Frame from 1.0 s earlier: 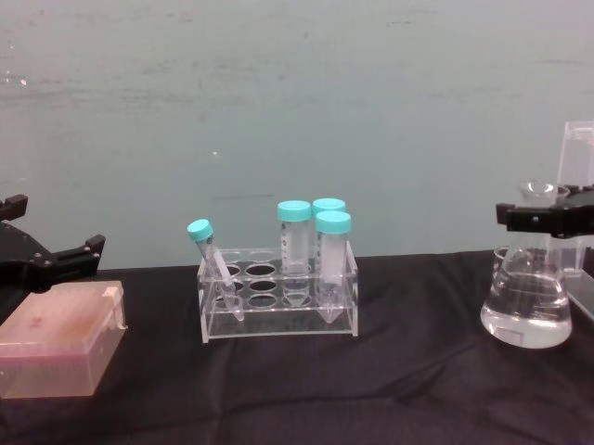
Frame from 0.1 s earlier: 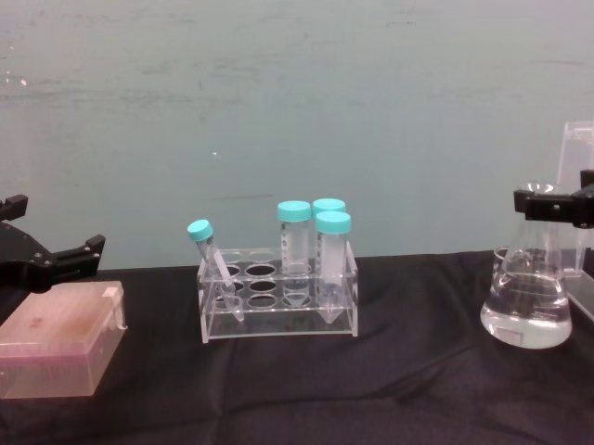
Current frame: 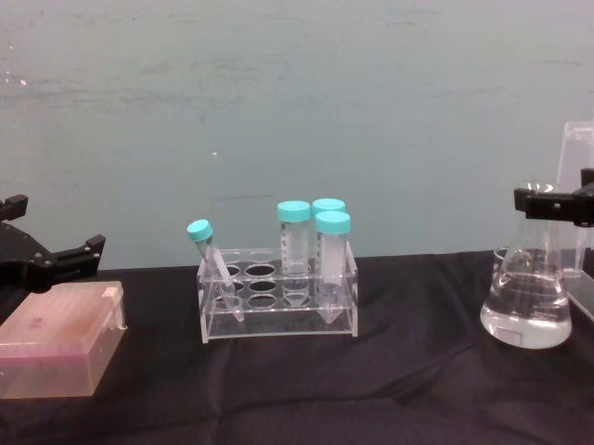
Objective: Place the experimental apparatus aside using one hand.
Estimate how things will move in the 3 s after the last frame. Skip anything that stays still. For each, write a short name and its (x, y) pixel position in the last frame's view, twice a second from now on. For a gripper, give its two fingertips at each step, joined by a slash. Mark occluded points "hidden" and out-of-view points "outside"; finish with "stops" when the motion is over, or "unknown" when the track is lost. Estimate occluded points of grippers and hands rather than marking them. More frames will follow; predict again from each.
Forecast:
robot's right gripper: (521, 199)/(585, 177) (515, 187)/(579, 162) (487, 195)/(543, 156) (514, 218)/(567, 179) (539, 250)/(592, 212) stops

